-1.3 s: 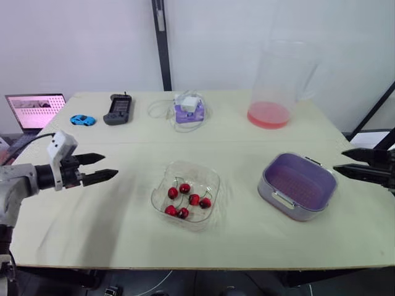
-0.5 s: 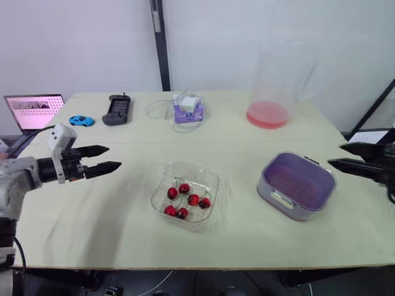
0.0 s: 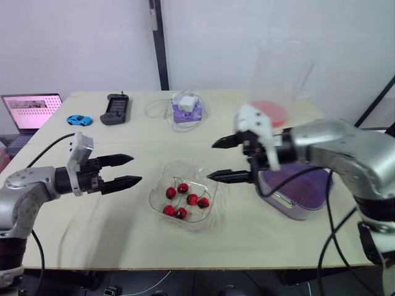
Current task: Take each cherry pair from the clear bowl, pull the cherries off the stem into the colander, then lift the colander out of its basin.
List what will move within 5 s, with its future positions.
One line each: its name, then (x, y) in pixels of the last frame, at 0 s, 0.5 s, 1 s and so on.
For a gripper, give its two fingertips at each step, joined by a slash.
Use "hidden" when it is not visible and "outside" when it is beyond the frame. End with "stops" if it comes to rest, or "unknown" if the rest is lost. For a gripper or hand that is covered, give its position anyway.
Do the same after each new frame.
red cherry: (185, 188) (184, 188) (182, 188) (181, 187) (182, 176) (183, 165) (183, 151) (183, 140) (183, 141) (182, 146) (182, 154)
red cherry: (173, 193) (172, 193) (171, 193) (170, 192) (171, 183) (172, 173) (171, 158) (169, 146) (168, 146) (166, 151) (165, 157)
green cherry stem: (178, 181) (178, 180) (177, 180) (176, 180) (176, 168) (175, 156) (176, 141) (177, 129) (176, 128) (177, 133) (178, 139)
left gripper: (134, 158)/(142, 178) (132, 163)/(140, 184) (130, 168)/(139, 190) (128, 173)/(137, 196) (131, 158)/(140, 179) (134, 142)/(143, 161) (157, 127)/(169, 140) (177, 115)/(188, 122) (182, 116)/(185, 119) (184, 121)/(186, 123) (186, 127)/(188, 129)
right gripper: (212, 146)/(207, 176) (203, 158)/(196, 182) (194, 170)/(185, 188) (185, 181)/(175, 194) (181, 170)/(178, 182) (177, 159)/(181, 170) (180, 144)/(179, 155) (182, 132)/(177, 144) (180, 129)/(176, 149) (185, 140)/(178, 159) (193, 154)/(181, 170)

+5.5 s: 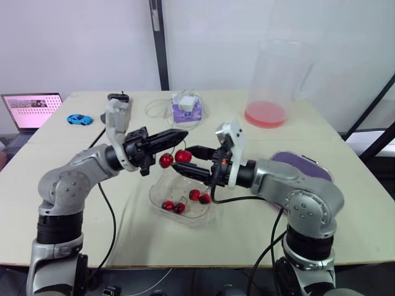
red cherry: (183, 157) (183, 155) (198, 178) (296, 157) (287, 175) hidden hidden hidden hidden hidden (277, 179)
red cherry: (166, 160) (165, 163) (167, 160) (167, 164) (169, 162) (172, 160) (174, 159) (174, 160) (175, 163) (182, 187) (243, 163)
green cherry stem: (179, 142) (180, 144) (179, 144) (180, 149) (182, 146) (185, 144) (187, 143) (188, 144) (189, 146) (191, 147) (187, 146)
left gripper: (186, 131)/(188, 133) (186, 134)/(188, 136) (186, 131)/(188, 133) (187, 137)/(189, 139) (188, 134)/(190, 136) (191, 131)/(193, 133) (194, 131)/(196, 133) (195, 131)/(198, 133) (197, 133)/(199, 135) (199, 133)/(201, 135) (195, 132)/(197, 134)
right gripper: (185, 149)/(172, 165) (183, 153)/(174, 162) (199, 175)/(192, 184) (297, 154)/(291, 162) (275, 143)/(266, 160) (223, 145)/(212, 162) (184, 151)/(174, 162) (175, 153)/(167, 160) (176, 156)/(169, 162) (182, 179)/(175, 188) (243, 156)/(236, 164)

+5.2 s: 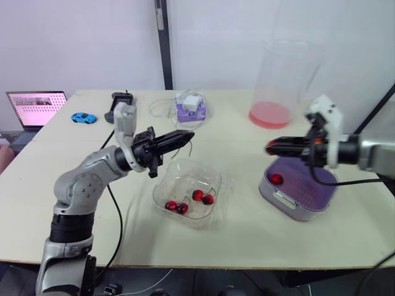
red cherry: (273, 147) (311, 200) (309, 202) (307, 203) (303, 202) (299, 200) hidden hidden hidden hidden hidden
green cherry stem: (185, 146) (177, 152) (146, 176) (115, 200) (100, 210) (97, 210) stops
left gripper: (193, 132)/(194, 134) (185, 138)/(187, 140) (150, 164)/(155, 166) (115, 189)/(123, 191) (105, 178)/(115, 188) (114, 151)/(125, 173) (136, 162)/(144, 187) (145, 166)/(153, 192) (147, 165)/(154, 192) stops
right gripper: (272, 141)/(265, 149) (317, 158)/(303, 178) (271, 151)/(264, 176) (226, 144)/(224, 173) (209, 141)/(209, 173) (211, 148)/(206, 177) (202, 173)/(193, 195) (198, 187)/(191, 202) (196, 189)/(196, 202) (194, 189)/(198, 202) (195, 190)/(193, 201)

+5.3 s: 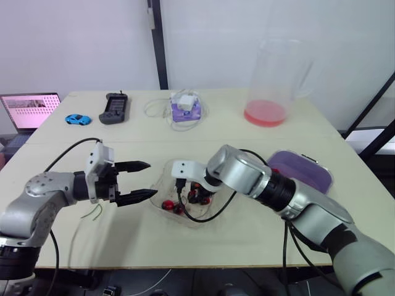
red cherry: (273, 174) (274, 173) (275, 171) (277, 170) (278, 169) hidden hidden (281, 168) stops
red cherry: (204, 200) (204, 199) (204, 199) hidden hidden (183, 194) (183, 193) (184, 193) (186, 193) stops
red cherry: (193, 197) (194, 197) (193, 196) hidden hidden (172, 193) (172, 193) (172, 193) (174, 191) (176, 188) (177, 187)
right gripper: (196, 191)/(189, 201) (193, 190)/(181, 199) (197, 189)/(191, 201) (186, 189)/(181, 201) (179, 187)/(176, 201) (189, 180)/(187, 199) (187, 182)/(185, 201) (185, 184)/(185, 202) (185, 186)/(189, 199) (186, 187)/(194, 197) (187, 185)/(194, 197)

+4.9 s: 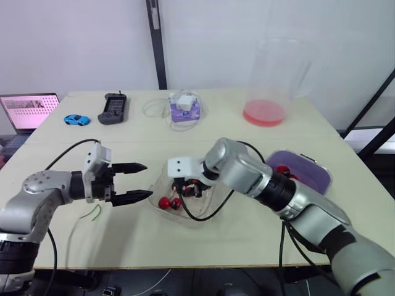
red cherry: (188, 192) (188, 192) (186, 185) (183, 172) (181, 158) (177, 149) (174, 144) (174, 143) (174, 143) (175, 146) (181, 151)
red cherry: (177, 187) (177, 186) (176, 181) (171, 169) (167, 157) (164, 150) (161, 145) (161, 145) (161, 146) (160, 149) (164, 153)
green cherry stem: hidden hidden hidden hidden (179, 145) (175, 136) (171, 131) (171, 132) (171, 132) (173, 135) (179, 138)
left gripper: (147, 168)/(154, 192) (147, 168)/(153, 192) (149, 162)/(154, 185) (152, 149)/(158, 169) (155, 135)/(161, 152) (166, 125)/(173, 132) (179, 125)/(185, 130) (179, 124)/(183, 128) (179, 125)/(181, 126) (179, 126)/(182, 128) (186, 129)/(188, 131)
right gripper: (186, 186)/(196, 196) (191, 184)/(186, 200) (189, 179)/(186, 194) (185, 166)/(185, 178) (181, 152)/(184, 162) (175, 142)/(180, 151) (172, 137)/(177, 145) (171, 135)/(179, 147) (178, 135)/(187, 157) (201, 134)/(196, 154) (196, 142)/(183, 156)

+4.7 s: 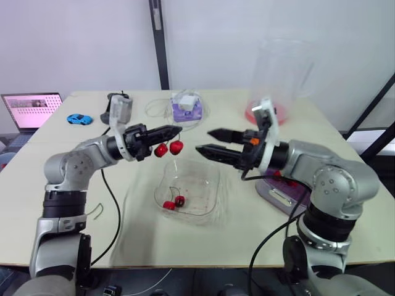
red cherry: (176, 147) (183, 152) (185, 155) (195, 163) (236, 177) (305, 191) (300, 184) (297, 181) hidden hidden hidden
red cherry: (160, 150) (166, 155) (168, 155) (170, 155) (171, 155) (170, 156) (172, 154) (175, 153) (178, 152) (180, 153) (184, 161)
green cherry stem: (173, 136) (182, 139) (184, 140) (186, 141) (186, 142) (185, 144) (187, 141) (190, 140) (192, 141) (194, 142) (197, 145)
left gripper: (180, 127)/(183, 129) (189, 130)/(191, 132) (191, 131)/(193, 132) (193, 130)/(195, 132) (194, 131)/(196, 132) (192, 133)/(194, 135) (194, 130)/(196, 132) (198, 129)/(199, 131) (200, 130)/(202, 131) (202, 130)/(204, 132) (204, 134)/(206, 136)
right gripper: (207, 132)/(196, 147) (191, 147)/(177, 160) (188, 149)/(178, 157) (195, 155)/(188, 162) (238, 166)/(230, 176) (310, 174)/(302, 184) (264, 138)/(257, 161) (201, 139)/(196, 163) (182, 144)/(175, 161) (179, 148)/(170, 159) (181, 156)/(175, 166)

